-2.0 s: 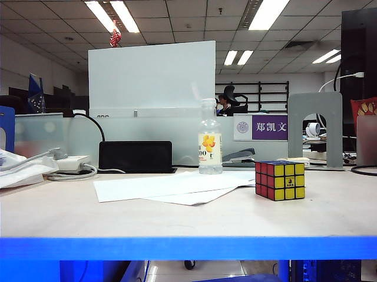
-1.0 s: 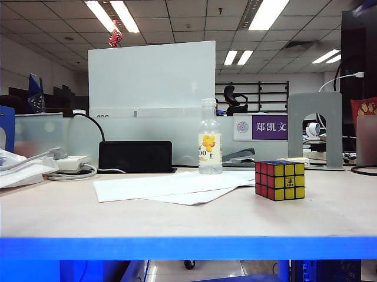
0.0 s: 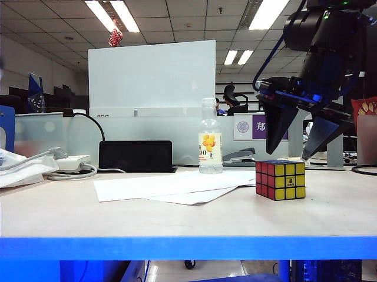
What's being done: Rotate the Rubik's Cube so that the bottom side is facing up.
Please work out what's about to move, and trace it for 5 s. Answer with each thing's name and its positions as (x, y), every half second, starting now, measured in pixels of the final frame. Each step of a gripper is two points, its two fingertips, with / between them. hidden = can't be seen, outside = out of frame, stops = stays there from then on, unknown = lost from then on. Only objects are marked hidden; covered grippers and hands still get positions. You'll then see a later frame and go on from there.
Rubik's Cube: (280, 180) (280, 180) (279, 180) (273, 180) (260, 182) (247, 183) (249, 182) stops
robot's left gripper: outside/(1, 61) (95, 82)/(108, 63) (142, 76)/(156, 62) (142, 77)/(156, 64) (144, 77)/(158, 63) (145, 80)/(158, 65) (145, 80)/(158, 65) (145, 80)/(158, 65) (144, 86)/(157, 71) (142, 94)/(155, 80) (141, 97)/(154, 83)
robot's right gripper: (265, 152)/(300, 159) (259, 159)/(293, 163) (276, 180)/(313, 178) (263, 168)/(286, 170) (234, 157)/(256, 176) (247, 162)/(278, 187) (240, 138)/(268, 150) (251, 148)/(275, 156) (232, 152)/(254, 155) (240, 191)/(263, 188) (240, 195)/(257, 194)

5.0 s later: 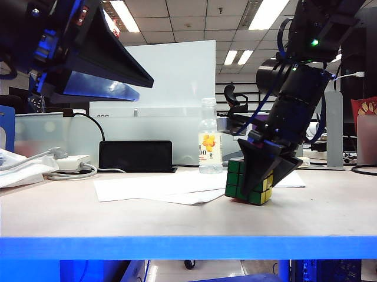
Rubik's Cube: (250, 180) (238, 171) (244, 151) (235, 137) (237, 181) stops
robot's left gripper: (141, 97)/(154, 83) (141, 97)/(154, 83) (141, 97)/(154, 83) (141, 97)/(154, 83) (141, 97)/(154, 83) (138, 83)/(152, 72) (42, 65)/(46, 64) outside outside outside outside
robot's right gripper: (240, 195)/(257, 194) (225, 177)/(242, 193) (226, 140)/(241, 172) (218, 119)/(229, 154) (222, 157)/(247, 197) (246, 146)/(281, 185) (287, 4)/(288, 5) outside outside outside outside

